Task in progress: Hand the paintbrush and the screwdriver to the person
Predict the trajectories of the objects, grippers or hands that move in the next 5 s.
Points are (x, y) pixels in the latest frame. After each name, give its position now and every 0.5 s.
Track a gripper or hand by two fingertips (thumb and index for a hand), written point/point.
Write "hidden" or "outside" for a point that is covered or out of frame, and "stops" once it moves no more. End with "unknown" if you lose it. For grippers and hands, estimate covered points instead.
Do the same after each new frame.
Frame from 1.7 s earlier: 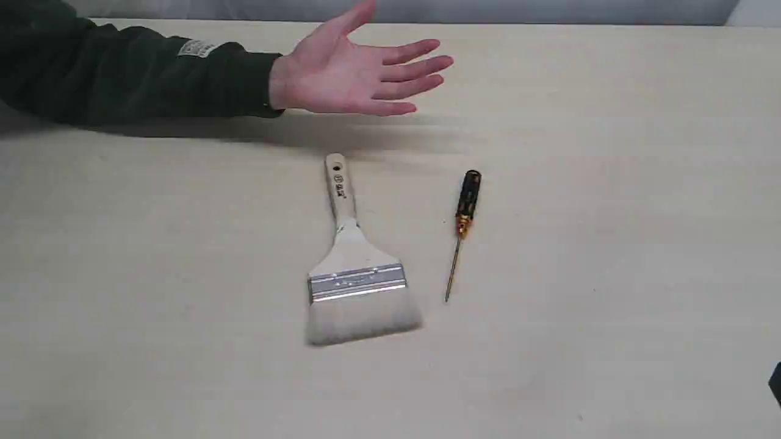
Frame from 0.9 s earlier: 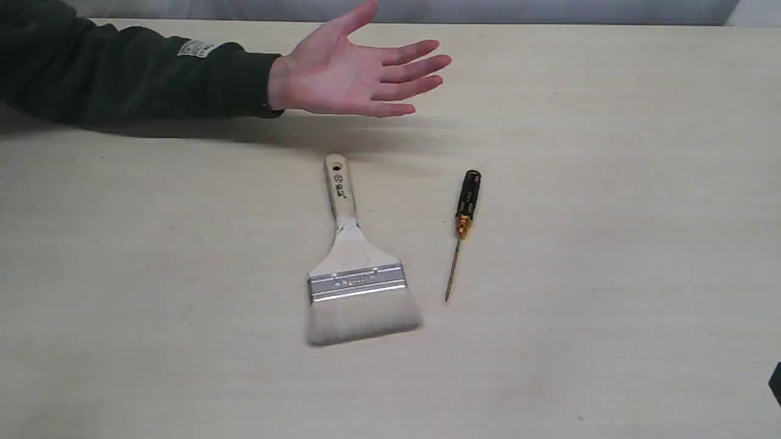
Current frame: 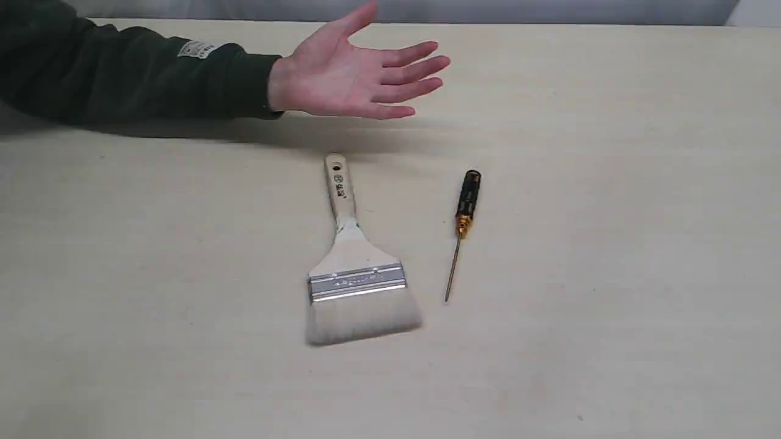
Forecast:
black and gold screwdriver: (464, 224) (464, 224) (464, 224) (464, 224) (464, 224) (464, 224) (464, 224) (464, 224) (464, 224) (479, 223) (504, 221)
person's hand: (373, 6)/(434, 46) (373, 5)/(434, 45) (374, 3)/(434, 42) (372, 1)/(433, 32) (367, 0)/(432, 17) (364, 0)/(432, 9) (365, 0)/(432, 10) (368, 0)/(432, 15) (368, 0)/(433, 20) (369, 0)/(434, 24) (369, 1)/(434, 28)
robot's right gripper: outside outside outside outside outside (547, 40)/(552, 39) (492, 141)/(522, 137) (463, 189)/(512, 187) (438, 201)/(484, 200) (459, 205)/(491, 202) (480, 205)/(497, 202)

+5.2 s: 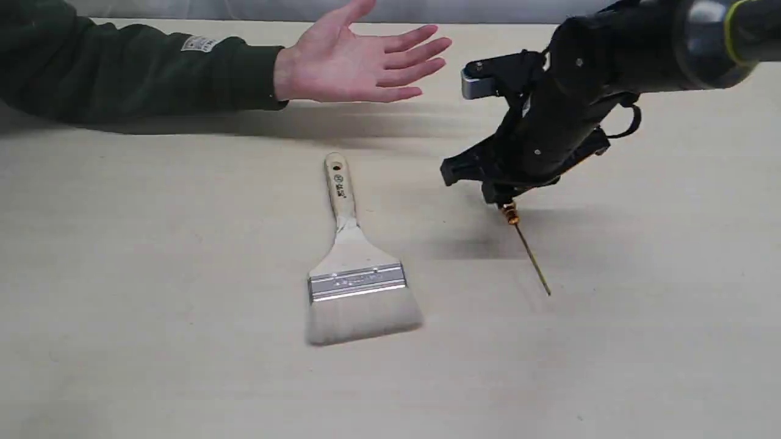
black and gold screwdriver: (514, 221) (470, 156) (426, 92) (392, 43) (396, 45) (384, 40) hidden hidden hidden hidden hidden
person's hand: (370, 1)/(434, 29) (368, 4)/(434, 31) (367, 6)/(434, 32) (366, 9)/(434, 33) (368, 9)/(430, 30) (377, 12)/(416, 22) outside outside outside outside outside
robot's right gripper: (488, 195)/(506, 192) (436, 72)/(457, 66) (382, 13)/(402, 7) (367, 15)/(385, 10) (371, 24)/(409, 14) outside outside (440, 31)/(496, 20) (410, 161)/(454, 146) (359, 192)/(413, 172) (327, 220)/(378, 204)

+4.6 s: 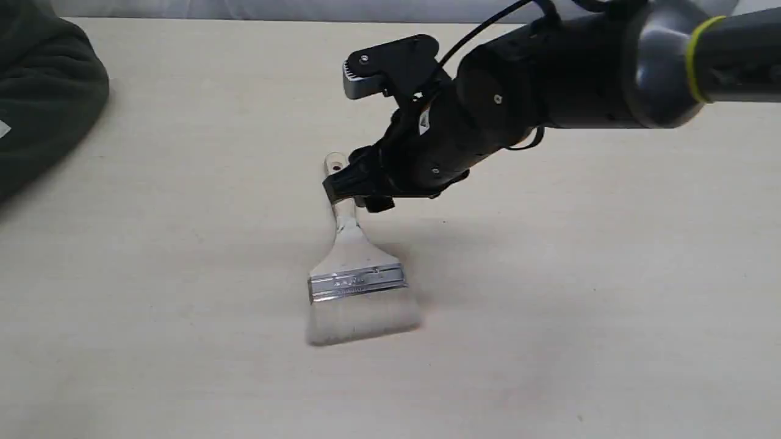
wide paintbrush with wooden handle: (358, 263) (358, 263) (358, 263) (364, 264) (396, 268) (419, 256) (429, 220) (420, 155) (398, 74) (396, 65) (406, 63)
person's hand: outside outside outside (371, 1)/(438, 21) (378, 6)/(438, 40) (382, 9)/(438, 51) (382, 10)/(439, 51) (380, 14)/(439, 50) (375, 15)/(440, 48) (372, 20)/(441, 46) (373, 16)/(441, 42)
robot's right gripper: (354, 198)/(406, 179) (324, 219)/(375, 203) (319, 231)/(368, 215) (322, 234)/(367, 220) (354, 239)/(380, 229) (379, 244)/(403, 231) (390, 205)/(416, 191) (375, 101)/(405, 88) outside (365, 22)/(390, 17) (383, 10)/(408, 6)

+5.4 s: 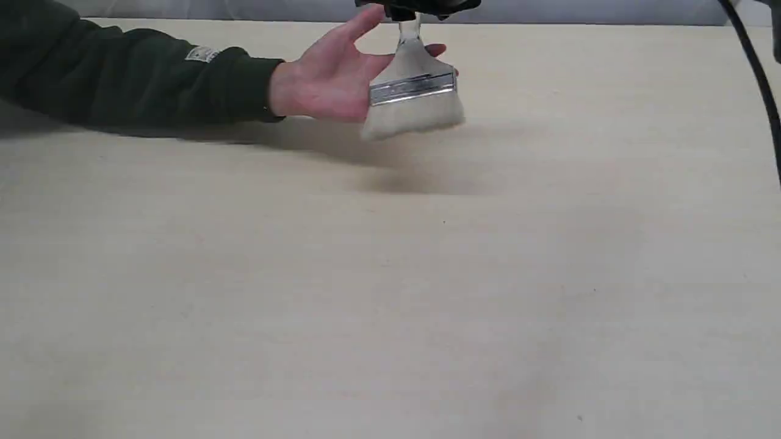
wide paintbrush with wooden handle: (412, 69) (385, 47) (313, 36) (57, 67) hidden hidden hidden hidden hidden hidden hidden
person's hand: (379, 10)/(443, 48) (370, 5)/(417, 29) (362, 1)/(397, 15) outside outside outside outside outside outside outside outside
robot's right gripper: (384, 8)/(428, 1) (386, 9)/(431, 3) outside (549, 34)/(612, 26) (717, 163)/(762, 157) outside (730, 258)/(734, 256) (730, 257)/(735, 255) (728, 259)/(733, 257) (726, 261)/(732, 258) (770, 243)/(777, 240)

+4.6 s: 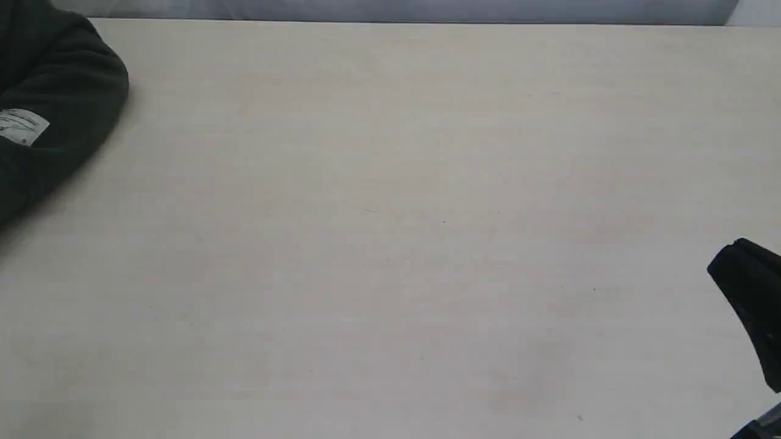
robot's right gripper: (726, 261)/(732, 258) outside outside outside outside outside outside stops

